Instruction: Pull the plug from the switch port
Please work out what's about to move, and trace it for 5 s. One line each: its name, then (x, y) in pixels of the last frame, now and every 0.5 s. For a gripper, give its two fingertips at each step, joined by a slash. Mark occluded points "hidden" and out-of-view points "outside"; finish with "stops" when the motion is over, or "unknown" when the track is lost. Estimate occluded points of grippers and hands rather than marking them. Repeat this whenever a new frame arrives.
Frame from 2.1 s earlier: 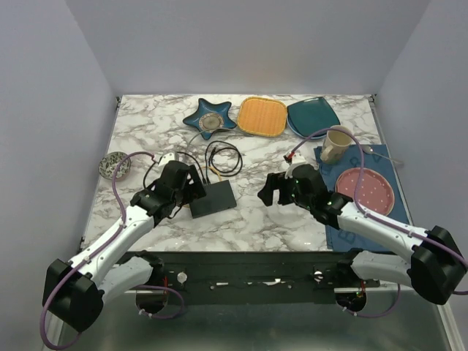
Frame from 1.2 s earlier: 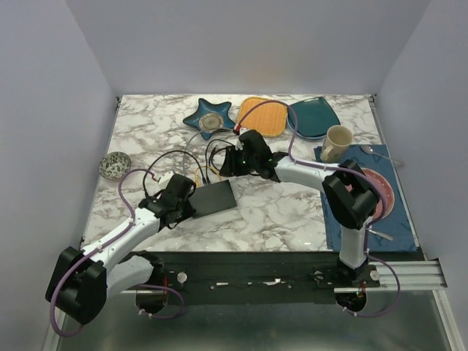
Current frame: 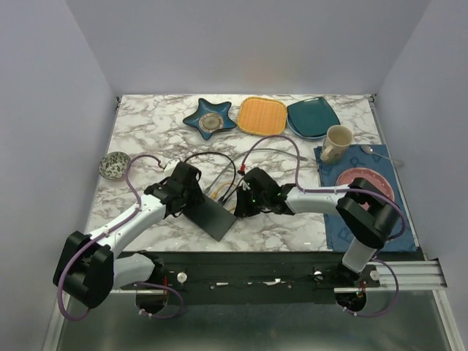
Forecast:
black network switch: (210, 217) (210, 217) (210, 217) (211, 216) (219, 210) (216, 210) (216, 210) (216, 210) (216, 210) (213, 204) (210, 186)
grey network cable: (251, 152) (253, 156) (253, 156) (257, 156) (270, 154) (269, 155) (268, 158) (268, 159) (268, 159) (268, 160) (272, 167)
yellow network cable: (230, 194) (230, 194) (230, 194) (232, 195) (245, 204) (242, 201) (242, 201) (242, 201) (242, 201) (240, 203) (231, 203)
curved black cable: (222, 159) (223, 160) (226, 160) (234, 161) (254, 167) (254, 167) (254, 167) (254, 167) (254, 167) (258, 173) (261, 192)
coiled black cable: (254, 195) (255, 193) (256, 194) (260, 197) (271, 211) (270, 212) (269, 210) (269, 210) (269, 210) (264, 216) (243, 224)
robot's left gripper: (184, 206)/(201, 199) (184, 206)/(194, 202) (195, 224)/(195, 224) (197, 225)/(197, 225) (202, 211)/(202, 211) (194, 181)/(194, 181) (190, 208)/(206, 204) (223, 228)/(226, 229) (230, 246)/(230, 246) (217, 229)/(217, 229) (199, 215)/(199, 215)
robot's right gripper: (235, 214)/(238, 213) (229, 178)/(234, 177) (219, 178)/(223, 176) (229, 194)/(233, 192) (238, 198)/(242, 196) (227, 191)/(233, 190) (230, 175)/(237, 174) (227, 166)/(233, 165) (227, 173)/(233, 171) (230, 179)/(236, 178) (236, 184)/(242, 183)

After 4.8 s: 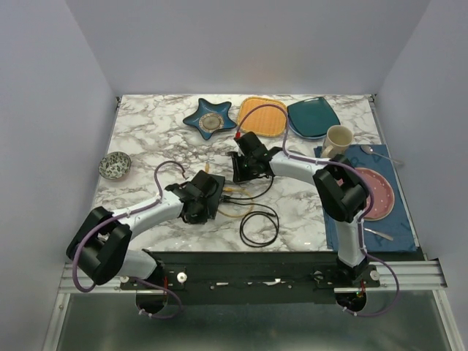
black network switch: (207, 195) (216, 172) (218, 165) (218, 165) (217, 167) (217, 168) (217, 168) (218, 165) (221, 163) stops
grey network cable: (268, 161) (278, 177) (282, 185) (282, 190) (269, 221) (260, 240) (260, 240) (260, 237) (273, 232) stops
yellow network cable: (237, 205) (221, 199) (213, 197) (214, 197) (210, 199) (209, 200) (209, 200) (212, 197) (217, 195) stops
curved black cable: (263, 181) (258, 207) (254, 218) (253, 219) (245, 223) (244, 226) (244, 226) (247, 223) (256, 215) stops
coiled black cable: (257, 225) (220, 222) (203, 218) (202, 217) (195, 219) (192, 219) (192, 219) (194, 217) (200, 215) stops
robot's left gripper: (203, 221)/(203, 221) (196, 195)/(196, 195) (204, 166)/(204, 166) (198, 186)/(199, 185) (207, 190)/(208, 190) (196, 187)/(208, 181) (181, 185)/(191, 177) (187, 185)/(195, 179) (185, 180)/(194, 173) (186, 185)/(195, 178) (186, 186)/(195, 179)
robot's right gripper: (233, 182)/(239, 181) (238, 181)/(246, 180) (238, 174)/(251, 172) (253, 181)/(259, 180) (240, 200)/(246, 199) (240, 190)/(248, 189) (243, 189)/(243, 189) (232, 179)/(232, 179) (241, 169)/(241, 169) (254, 170)/(254, 170) (246, 191)/(246, 191)

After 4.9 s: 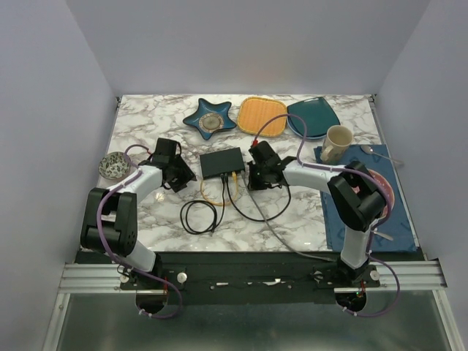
grey network cable: (274, 231) (267, 235) (260, 238) stops
robot's left gripper: (186, 186)/(195, 179) (184, 182)/(194, 175) (173, 181)/(191, 168) (180, 177)/(193, 161) (209, 154)/(219, 144) (216, 164)/(222, 159) stops
robot's right gripper: (248, 189)/(248, 189) (245, 197)/(245, 197) (248, 184)/(266, 182) (262, 172)/(285, 170) (259, 166)/(277, 168) (244, 171)/(251, 174) (242, 166)/(246, 168) (244, 174)/(251, 177) (242, 173)/(247, 176) (239, 171)/(244, 174) (239, 171)/(241, 173)

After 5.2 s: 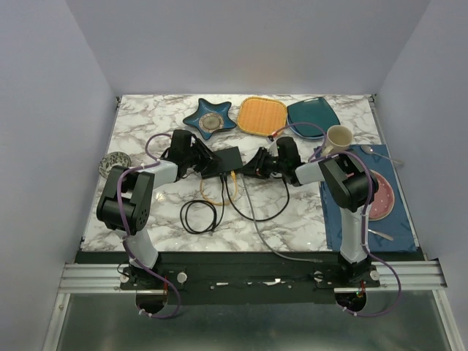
grey network cable: (261, 237) (261, 237) (261, 238) (263, 243) (272, 243) (263, 219) (261, 220) (257, 217) (225, 162) (155, 155) (129, 165)
robot's left gripper: (215, 165)/(220, 159) (227, 169)/(232, 164) (234, 175)/(239, 170) (233, 175)/(238, 169) (230, 171)/(235, 165) (237, 175)/(251, 171) (246, 179)/(261, 180) (256, 181)/(256, 181) (228, 141)/(228, 141) (145, 125)/(145, 125) (111, 146)/(112, 146)
robot's right gripper: (239, 171)/(241, 173) (241, 173)/(241, 173) (241, 175)/(241, 175) (241, 180)/(241, 180) (247, 175)/(247, 175) (254, 142)/(254, 142) (250, 148)/(250, 148) (253, 147)/(260, 147) (275, 142)/(289, 143) (273, 162)/(286, 163) (266, 172)/(278, 172)

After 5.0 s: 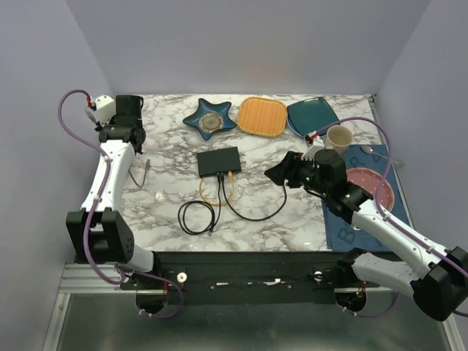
grey network cable: (129, 165) (120, 178) stops
robot's left gripper: (111, 146)/(112, 146) (117, 154)/(138, 137) (187, 164)/(204, 155) (199, 161)/(212, 154) (207, 164)/(214, 160) stops
robot's right gripper: (266, 172)/(278, 172) (262, 177)/(275, 178) (252, 178)/(263, 180) (238, 177)/(247, 180) (234, 178)/(242, 181) (230, 173)/(238, 176) (229, 173)/(234, 176) (229, 170)/(232, 173) stops

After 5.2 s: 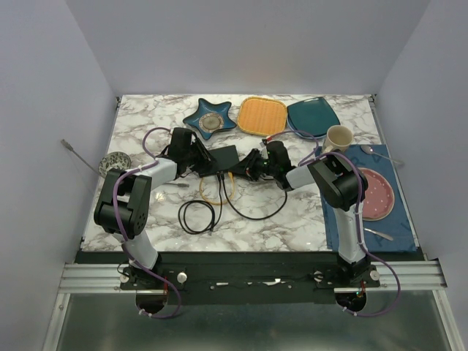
yellow network cable: (216, 194) (216, 193) (217, 193) (218, 195) (229, 195) (241, 195) (245, 191) (254, 178) (269, 157) (179, 153) (113, 161)
robot's left gripper: (210, 165)/(216, 161) (211, 166)/(216, 162) (212, 167)/(217, 163) (217, 168)/(222, 165) (209, 172)/(223, 163) (229, 169)/(245, 168) (261, 184)/(278, 196) (277, 194)/(277, 194) (295, 170)/(295, 170) (166, 122)/(166, 122) (115, 152)/(115, 152)
robot's right gripper: (229, 170)/(231, 172) (229, 170)/(230, 171) (229, 171)/(230, 171) (233, 177)/(233, 178) (245, 166)/(245, 167) (265, 162)/(266, 163) (266, 161)/(267, 161) (267, 158)/(273, 159) (290, 147)/(304, 149) (287, 164)/(299, 166) (279, 176)/(290, 178)

